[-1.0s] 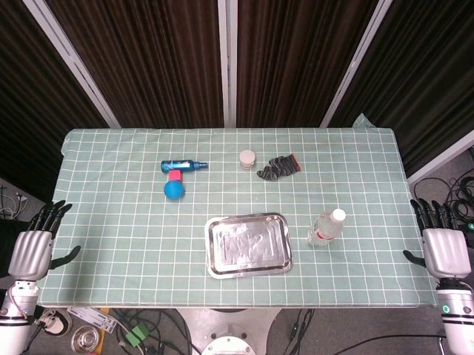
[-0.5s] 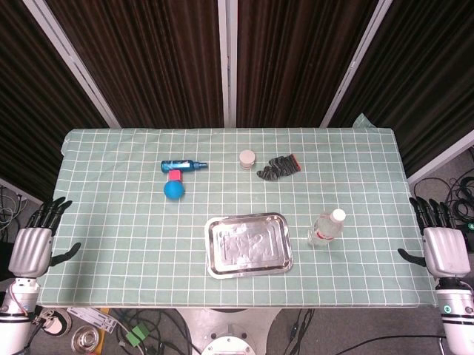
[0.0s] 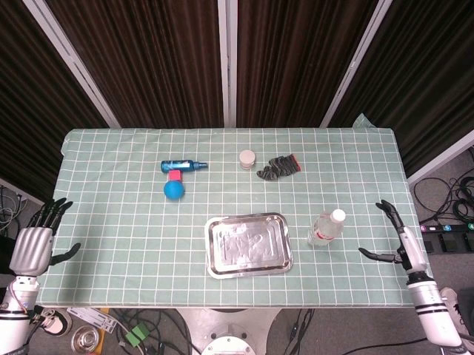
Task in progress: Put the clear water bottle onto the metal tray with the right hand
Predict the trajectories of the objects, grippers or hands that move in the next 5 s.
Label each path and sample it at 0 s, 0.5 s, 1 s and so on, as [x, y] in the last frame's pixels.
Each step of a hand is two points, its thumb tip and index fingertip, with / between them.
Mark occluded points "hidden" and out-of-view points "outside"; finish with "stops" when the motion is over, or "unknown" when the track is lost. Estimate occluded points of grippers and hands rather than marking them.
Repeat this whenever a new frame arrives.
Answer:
clear water bottle: [326, 228] [324, 228] [322, 222] [320, 206] [324, 203] [319, 204] [326, 206] [317, 200] [329, 202] [290, 223] [260, 230]
left robot hand: [80, 243]/[73, 202] [74, 243]/[66, 201] [73, 243]/[65, 201] [77, 243]/[70, 202] [79, 244]/[72, 202] [80, 243]/[74, 202] [80, 244]/[73, 202] [82, 246]/[75, 204] [82, 246]/[75, 205] [77, 247]/[70, 205] [69, 247]/[59, 204]
right robot hand: [359, 249]/[376, 204] [322, 245]/[329, 204] [303, 235]/[304, 205] [298, 218]/[301, 198] [300, 214]/[305, 199] [295, 215]/[299, 199] [304, 217]/[308, 202] [295, 211]/[300, 196] [306, 213]/[311, 198] [272, 233]/[275, 219] [245, 244]/[247, 229]

